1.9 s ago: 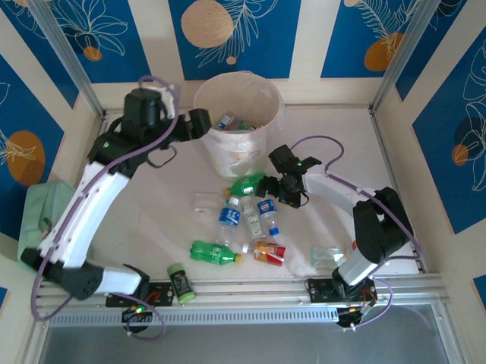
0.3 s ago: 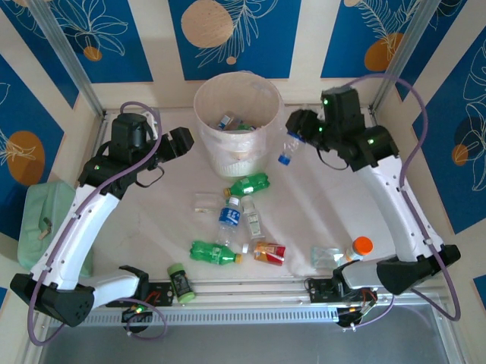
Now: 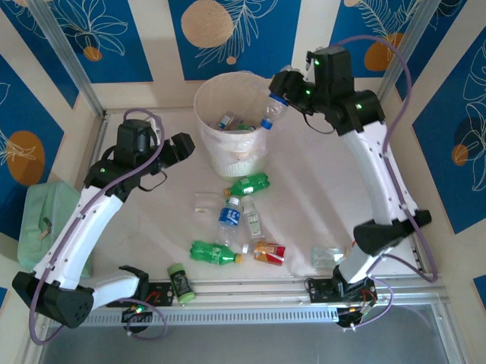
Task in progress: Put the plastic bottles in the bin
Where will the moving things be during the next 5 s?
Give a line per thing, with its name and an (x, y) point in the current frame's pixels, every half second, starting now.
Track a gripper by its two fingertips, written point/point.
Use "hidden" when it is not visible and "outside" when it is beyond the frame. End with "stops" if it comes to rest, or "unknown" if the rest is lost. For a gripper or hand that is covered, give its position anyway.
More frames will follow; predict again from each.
small Pepsi bottle with blue cap: (278, 99) (251, 105) (231, 126) hidden hidden hidden hidden hidden hidden hidden hidden
clear bottle with green neck band: (213, 202) (213, 202) (213, 202) (213, 202) (213, 202) (213, 202) (211, 200) (206, 194) (187, 160) (202, 147) (217, 134)
water bottle with blue label and white cap: (229, 221) (229, 221) (229, 221) (229, 221) (229, 221) (226, 223) (222, 227) (214, 234) stops
larger green bottle with yellow cap: (215, 253) (215, 253) (215, 253) (215, 253) (215, 253) (214, 256) (212, 264) (211, 271) stops
robot's left gripper: (171, 152)/(190, 142) (176, 185)/(192, 171) (191, 207)/(208, 190) (197, 215)/(213, 195) (199, 211)/(214, 191) (196, 209)/(208, 191) (196, 203)/(204, 189) (187, 195)/(196, 182) (154, 132)/(164, 118) (195, 84)/(205, 71) (203, 97)/(219, 80)
robot's right gripper: (275, 86)/(288, 94) (249, 80)/(269, 92) (252, 103)/(275, 113) (273, 144)/(297, 152) (280, 166)/(304, 175) (282, 173)/(305, 183) (283, 176)/(306, 185) (285, 175)/(308, 185) (289, 177)/(311, 187) (290, 181)/(312, 191) (282, 202)/(307, 210)

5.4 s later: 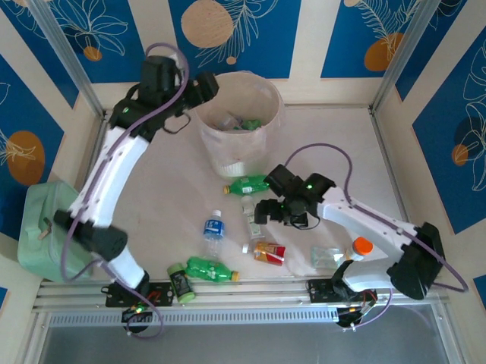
clear bottle with white label: (252, 218) (252, 218) (252, 218) (252, 218) (251, 213) (249, 175) (259, 99) (243, 98) (237, 108) stops
robot's left gripper: (190, 94)/(213, 83) (160, 155)/(184, 146) (162, 165)/(184, 156) (162, 167)/(184, 158) (163, 167)/(184, 157) (164, 168)/(184, 158) (169, 178)/(188, 169) (179, 188)/(199, 181) (187, 198)/(211, 194) (201, 217)/(225, 218) (203, 227)/(225, 229)
robot's right gripper: (263, 220)/(290, 221) (245, 226)/(271, 221) (243, 229)/(266, 224) (247, 229)/(264, 225) (247, 221)/(263, 217) (243, 182)/(260, 179) (251, 104)/(267, 109) (236, 97)/(256, 104) (240, 103)/(262, 111) (289, 140)/(311, 149) (292, 180)/(314, 191)

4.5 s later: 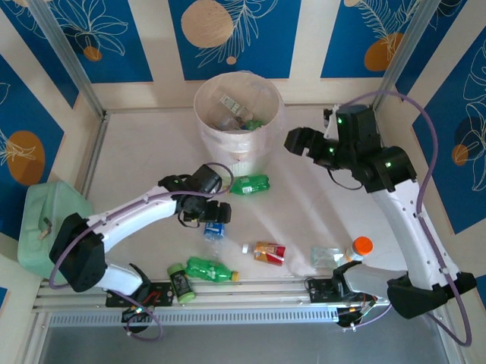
clear bottle with white label: (235, 108) (235, 108) (235, 108) (235, 108) (235, 108) (235, 108) (235, 108) hidden hidden (219, 126) (219, 126)
water bottle with blue label and white cap: (213, 234) (213, 234) (215, 229) (221, 192) (224, 124) (218, 108) (215, 109) (215, 123) (214, 137) (219, 140) (222, 141)
smaller green bottle with yellow cap: (248, 185) (248, 185) (248, 185) (248, 185) (248, 185) (248, 185) (250, 190) (254, 202) (258, 214) hidden hidden
white bin with plastic liner: (238, 124) (238, 124) (238, 124) (238, 124) (238, 124) (238, 124) (235, 127) (229, 135) (223, 143) stops
robot's left gripper: (201, 217)/(225, 218) (203, 227)/(225, 229) (208, 228)/(224, 230) (217, 190)/(233, 191) (213, 101)/(229, 98) (205, 93)/(220, 88) (205, 103)/(219, 99) (199, 116)/(214, 115) (193, 124)/(218, 122) (160, 121)/(187, 112) (150, 167)/(174, 155)
robot's right gripper: (289, 141)/(311, 150) (292, 180)/(314, 191) (294, 185)/(315, 196) (294, 185)/(315, 196) (287, 187)/(309, 197) (269, 211)/(296, 213) (271, 210)/(298, 212) (271, 216)/(299, 218) (260, 240)/(288, 233) (258, 255)/(284, 242) (260, 256)/(282, 243)

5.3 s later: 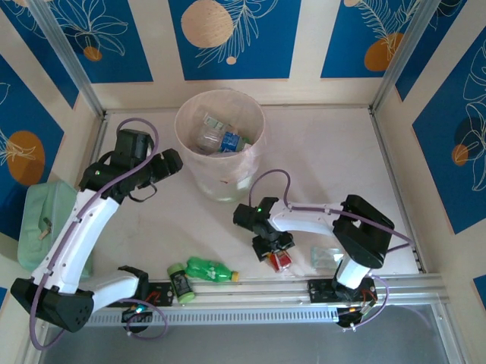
bottle with red and yellow label: (274, 252) (289, 221) (287, 158) (253, 111) (238, 118) (234, 122) stops
larger green bottle with yellow cap: (211, 271) (211, 271) (211, 271) (211, 271) (211, 271) (211, 271) (211, 271) (211, 271) (214, 265) (217, 213) (222, 151)
robot's left gripper: (153, 172)/(175, 161) (152, 174)/(174, 162) (150, 169)/(173, 157) (151, 162)/(173, 149) (153, 163)/(174, 149) (149, 161)/(169, 146) (142, 172)/(161, 154) (145, 191)/(160, 171) (145, 189)/(159, 169) (147, 182)/(162, 165) (156, 173)/(173, 158)
robot's right gripper: (268, 255)/(285, 247) (283, 226)/(299, 224) (284, 150)/(300, 154) (243, 106)/(259, 110) (236, 104)/(260, 110) (210, 184)/(235, 169) (209, 266)/(225, 240) (207, 278)/(217, 253) (211, 271)/(217, 255) (192, 216)/(204, 203) (216, 101)/(233, 100)

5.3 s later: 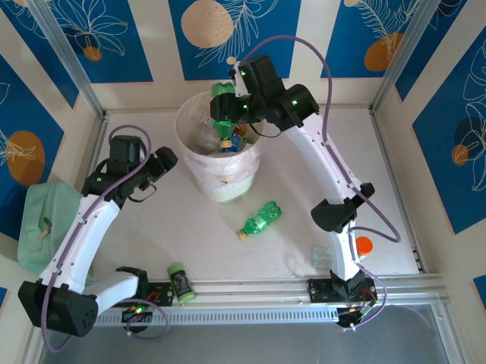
larger green bottle with yellow cap: (224, 114) (223, 124) (222, 133) (222, 141) stops
smaller green bottle with yellow cap: (261, 220) (261, 220) (261, 220) (261, 220) (261, 220) (262, 220) (264, 220) (272, 211) (289, 165) (267, 100) (254, 119)
robot's right gripper: (215, 111)/(230, 111) (199, 125)/(225, 120) (215, 122)/(242, 117) (283, 178)/(304, 190) (263, 197)/(281, 214) (260, 203)/(278, 220) (263, 211)/(277, 222) (275, 201)/(288, 211) (299, 138)/(314, 149) (270, 73)/(288, 79) (244, 95)/(270, 95)

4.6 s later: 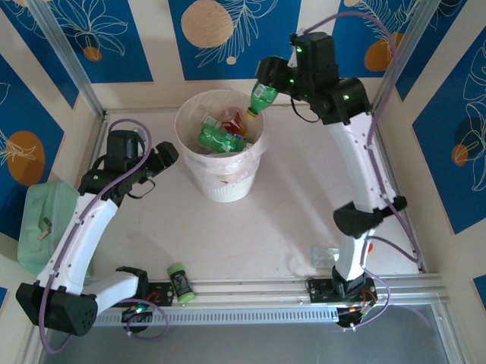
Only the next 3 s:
smaller green bottle with yellow cap: (264, 92) (253, 120) (246, 123) stops
robot's left gripper: (155, 165)/(174, 152) (155, 164)/(174, 152) (155, 165)/(174, 152) (128, 158)/(155, 144) (130, 175)/(159, 172) (138, 176)/(165, 175) (139, 173)/(166, 172)
robot's right gripper: (264, 70)/(282, 75) (242, 96)/(269, 95) (232, 105)/(256, 102) (268, 124)/(299, 124) (316, 176)/(345, 182) (329, 185)/(355, 192) (312, 170)/(337, 172)

